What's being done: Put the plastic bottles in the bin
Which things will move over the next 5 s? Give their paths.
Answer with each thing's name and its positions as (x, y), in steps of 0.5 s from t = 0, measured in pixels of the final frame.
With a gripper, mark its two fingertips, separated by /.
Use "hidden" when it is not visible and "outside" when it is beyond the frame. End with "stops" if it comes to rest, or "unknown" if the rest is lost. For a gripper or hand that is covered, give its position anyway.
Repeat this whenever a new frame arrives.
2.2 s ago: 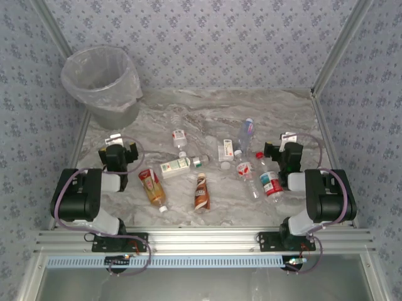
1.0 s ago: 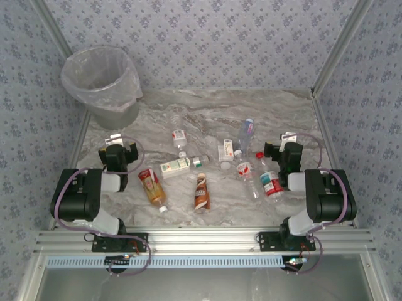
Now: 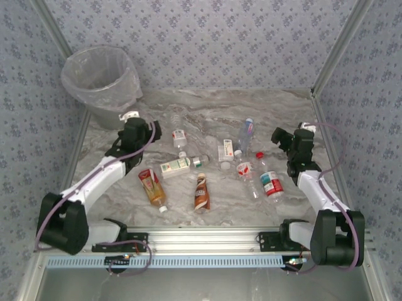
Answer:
clear bottle with white label: (178, 132) (178, 132) (178, 132) (178, 132) (179, 134) (180, 131) (170, 104) (150, 79) (124, 58) (107, 48) (107, 63)
robot's left gripper: (131, 131)/(153, 124) (161, 134)/(181, 128) (167, 138)/(187, 134) (170, 136)/(186, 134) (173, 137)/(184, 136) (180, 136)/(189, 136) (173, 97)/(184, 97) (151, 78)/(162, 77) (115, 51)/(126, 49) (95, 37)/(106, 35) (98, 60)/(110, 56)
robot's right gripper: (280, 131)/(300, 141) (276, 131)/(295, 143) (274, 133)/(293, 144) (273, 135)/(294, 144) (269, 135)/(290, 142) (255, 136)/(277, 141) (251, 133)/(273, 140) (252, 129)/(275, 134) (252, 131)/(276, 133) (251, 134)/(275, 136) (250, 136)/(273, 139)

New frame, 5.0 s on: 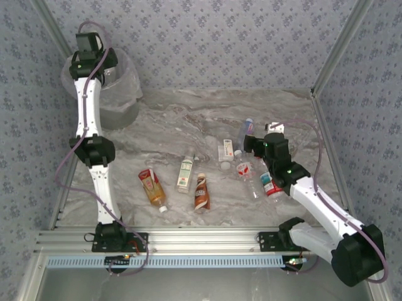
clear bottle with white label: (107, 63) (112, 70) hidden hidden hidden hidden hidden hidden hidden hidden hidden
clear bottle with red label and white cap: (247, 176) (247, 176) (247, 176) (247, 176) (247, 176) (247, 176) (246, 176) (244, 168) (241, 156) (226, 145) (213, 139)
robot's left gripper: (98, 59)/(109, 56) (102, 66)/(115, 60) (104, 68)/(120, 60) (104, 59)/(123, 48) (122, 76)/(142, 68) (137, 94)/(153, 85) (149, 112)/(163, 102) (149, 113)/(163, 103) (168, 117)/(182, 110) (192, 126)/(204, 121) (199, 125)/(210, 122)
robot's right gripper: (250, 136)/(274, 139) (249, 138)/(272, 140) (250, 140)/(273, 144) (247, 154)/(269, 157) (242, 172)/(263, 173) (240, 184)/(261, 184) (239, 190)/(257, 189) (244, 183)/(256, 182) (237, 170)/(250, 170) (220, 161)/(232, 160) (207, 156)/(218, 154)

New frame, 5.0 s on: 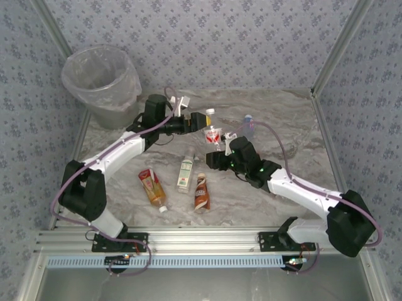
clear bottle with red label and white cap: (214, 139) (206, 138) (203, 139) (201, 140) (196, 136) (186, 128) (164, 105) (125, 71) (107, 55) hidden hidden
robot's left gripper: (199, 126)/(210, 122) (200, 120)/(211, 116) (199, 113)/(205, 111) (200, 113)/(203, 113) (193, 110)/(197, 109) (174, 101)/(179, 100) (145, 70)/(151, 69) (83, 34)/(90, 31) (57, 32)/(63, 28) (71, 53)/(77, 49) (69, 67)/(79, 61)
robot's right gripper: (208, 156)/(219, 154) (201, 155)/(212, 153) (198, 158)/(209, 155) (197, 160)/(210, 156) (196, 159)/(214, 152) (208, 149)/(229, 146) (215, 143)/(237, 144) (217, 144)/(239, 146) (217, 146)/(240, 147) stops

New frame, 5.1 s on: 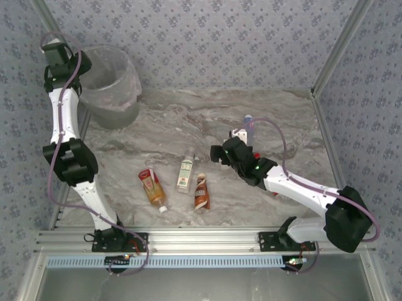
robot's left gripper: (66, 68)/(81, 58) (66, 69)/(85, 56) (81, 62)/(101, 50) (122, 73)/(145, 67) (137, 120)/(160, 115) (131, 159)/(153, 151) (139, 192)/(160, 182) (144, 192)/(164, 181) (145, 192)/(162, 185) (146, 192)/(159, 187) (148, 184)/(161, 180)
robot's right gripper: (216, 148)/(239, 149) (216, 148)/(239, 149) (216, 147)/(238, 149) (224, 147)/(245, 151) (229, 146)/(250, 152) (229, 144)/(250, 150) (228, 147)/(248, 153) (216, 150)/(238, 152) (214, 151)/(236, 152) (213, 151)/(234, 152) (211, 151)/(233, 150)

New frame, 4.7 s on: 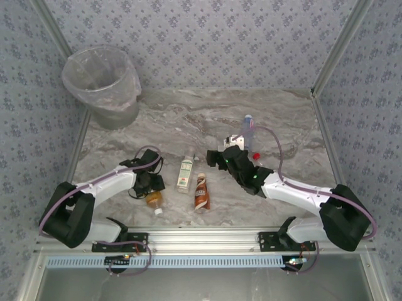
amber tea bottle: (151, 191) (154, 178) (156, 156) (156, 128) (154, 102) (129, 76) (106, 57) (98, 56) (102, 69) (104, 79) (109, 96)
robot's left gripper: (146, 191)/(159, 187) (149, 178)/(162, 174) (151, 158)/(163, 154) (149, 125)/(161, 121) (145, 96)/(158, 92) (118, 67)/(132, 62) (91, 55)/(104, 49) (83, 45)/(97, 41) (89, 67)/(103, 65) (89, 71)/(105, 68) (87, 71)/(108, 64)
robot's right gripper: (212, 151)/(233, 151) (211, 150)/(232, 150) (209, 149)/(231, 148) (207, 146)/(229, 145) (207, 145)/(228, 144) (206, 144)/(228, 143) (207, 141)/(229, 140) (209, 141)/(232, 140) stops

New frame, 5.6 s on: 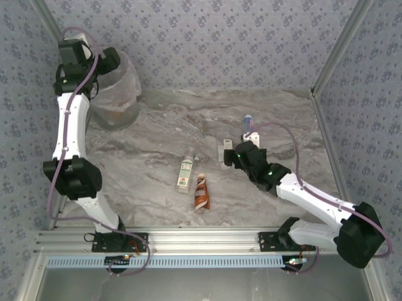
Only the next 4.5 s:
water bottle with red cap: (272, 179) (272, 179) (271, 178) (268, 178) (268, 177) (267, 177) (268, 173) (264, 161) (246, 149) (227, 139)
robot's left gripper: (91, 64)/(113, 54) (107, 67)/(126, 56) (116, 77)/(131, 64) (131, 90)/(144, 78) (132, 97)/(145, 84) (132, 100)/(146, 87) (131, 103)/(145, 90) (132, 104)/(146, 91) (149, 105)/(165, 99) (185, 110)/(199, 111)
robot's right gripper: (230, 151)/(253, 151) (254, 157)/(277, 160) (267, 171)/(290, 179) (262, 176)/(283, 184) (252, 186)/(274, 191) (254, 188)/(272, 194) (260, 184)/(274, 189) (255, 173)/(268, 177) (238, 163)/(250, 164) (215, 153)/(227, 151)

